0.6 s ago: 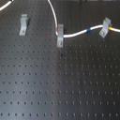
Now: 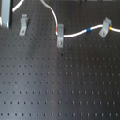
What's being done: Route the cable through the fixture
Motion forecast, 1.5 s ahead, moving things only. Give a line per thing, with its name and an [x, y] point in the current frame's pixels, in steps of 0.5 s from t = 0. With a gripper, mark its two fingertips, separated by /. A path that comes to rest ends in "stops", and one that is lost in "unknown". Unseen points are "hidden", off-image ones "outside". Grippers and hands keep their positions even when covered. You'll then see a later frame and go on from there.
white cable: [57, 28] [57, 32] [58, 34] [59, 33]
robot gripper: outside [28, 5]/[28, 2] [22, 7]/[23, 4] [18, 15]/[18, 12]

